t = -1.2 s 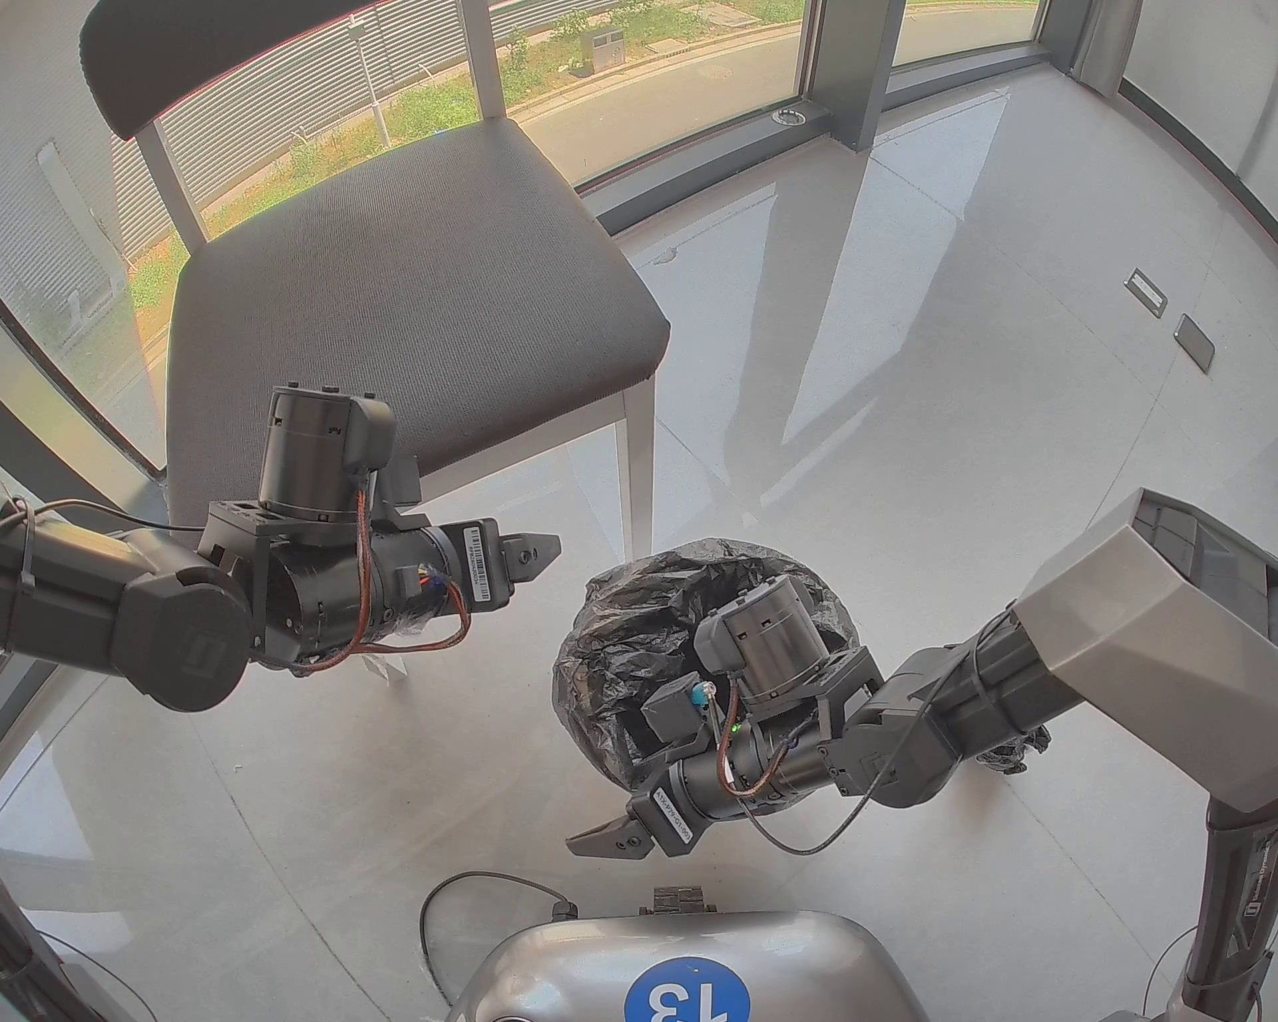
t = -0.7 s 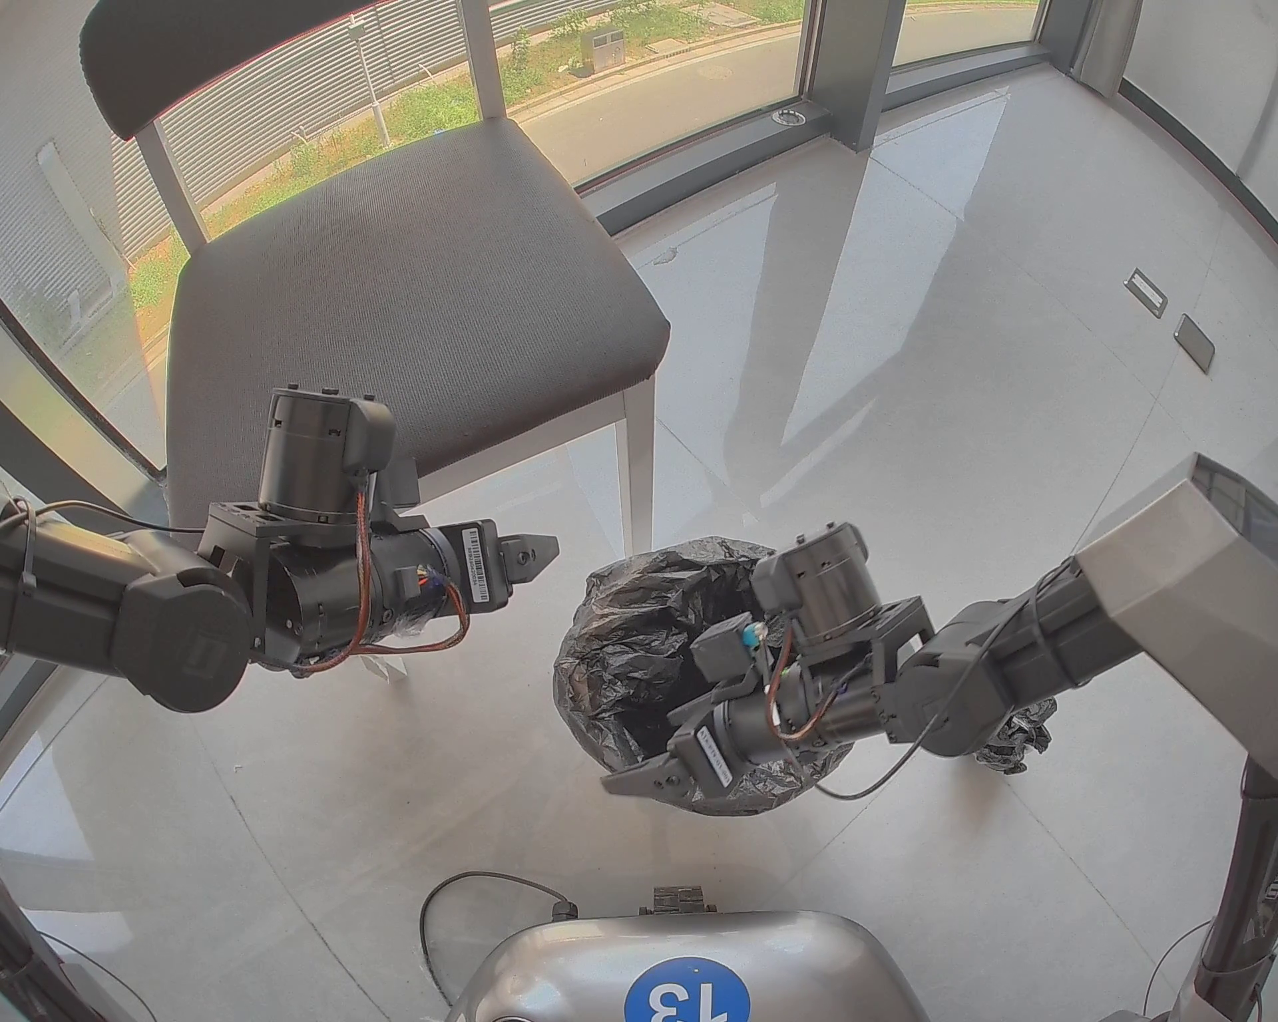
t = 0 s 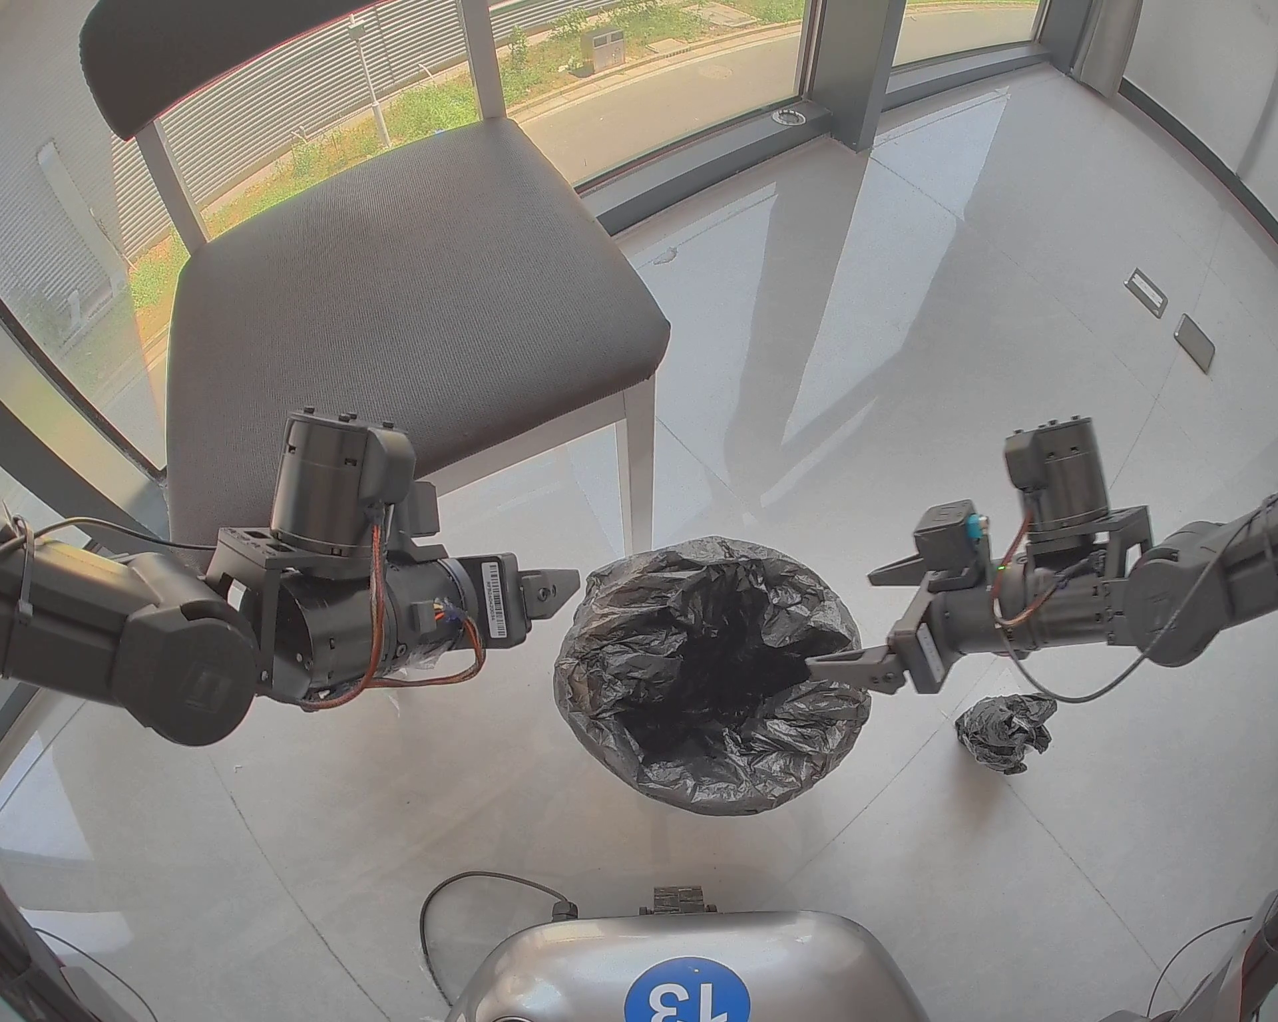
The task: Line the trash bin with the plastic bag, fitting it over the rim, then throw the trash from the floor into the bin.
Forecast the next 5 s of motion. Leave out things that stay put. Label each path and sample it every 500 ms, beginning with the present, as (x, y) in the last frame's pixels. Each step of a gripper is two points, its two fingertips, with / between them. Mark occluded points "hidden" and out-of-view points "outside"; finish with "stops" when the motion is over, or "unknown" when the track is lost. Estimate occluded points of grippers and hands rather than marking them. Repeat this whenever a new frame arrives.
crumpled black plastic wad: (1004, 733) (1004, 733) (1004, 733) (1004, 731) (1004, 729) (1012, 724) (1024, 622) (926, 528) (800, 568) (773, 639) (749, 662)
robot's left gripper: (458, 591)/(575, 586) (491, 599)/(612, 602) (499, 609)/(621, 614) (504, 608)/(624, 612) (509, 586)/(629, 587) (509, 584)/(628, 584) (498, 597)/(618, 603) (475, 643)/(594, 668) (416, 653)/(529, 687) (406, 645)/(520, 677) (405, 617)/(517, 644)
robot's right gripper: (812, 661)/(871, 582) (1025, 702)/(1085, 636) (1043, 739)/(1102, 686) (1013, 760)/(1069, 714) (993, 748)/(1046, 708) (1016, 741)/(1019, 739) (1042, 659)/(1044, 657) (945, 551)/(948, 547) (789, 593)/(792, 589) (788, 690)/(790, 685) (760, 697)/(762, 693)

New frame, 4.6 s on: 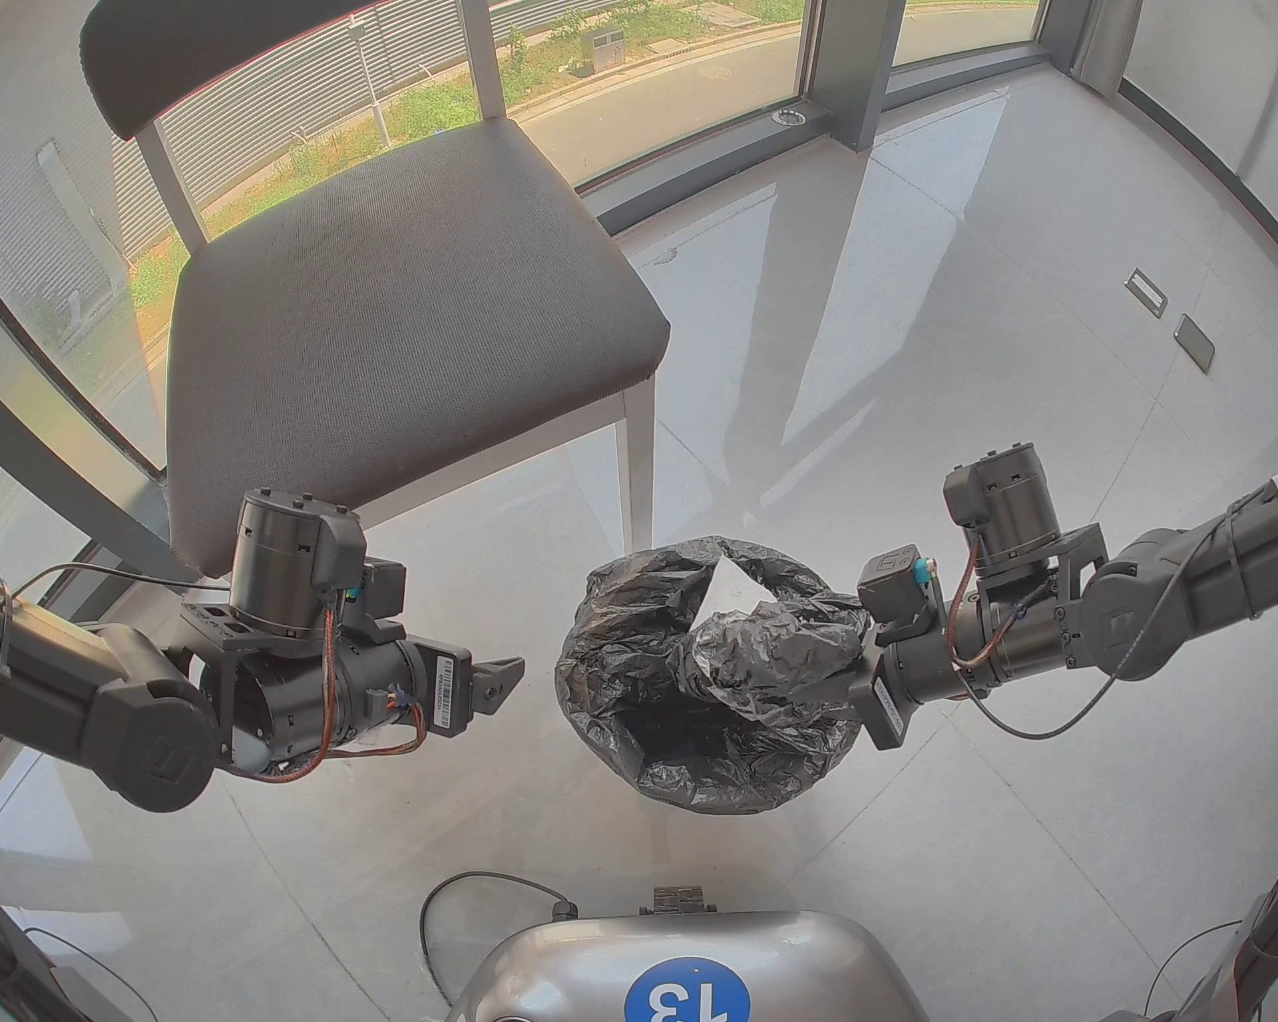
crumpled black plastic wad: (773, 653) (743, 665) (729, 675) (717, 697) (707, 715) stops
robot's left gripper: (406, 641)/(519, 672) (403, 611)/(516, 637) (395, 600)/(506, 622) (402, 604)/(513, 628) (386, 614)/(499, 643) (218, 603)/(328, 643) (38, 791)/(139, 858) (3, 878)/(101, 940) (25, 822)/(129, 874) (44, 833)/(151, 888) (78, 847)/(185, 916)
robot's right gripper: (785, 689)/(787, 685) (753, 696)/(755, 692) (735, 712)/(753, 685) (727, 688)/(773, 620) (868, 619)/(932, 543) (1134, 593)/(1215, 541) (1275, 712)/outside (1274, 804)/outside (1262, 804)/outside (1174, 883)/(1246, 820) (1175, 884)/(1242, 820)

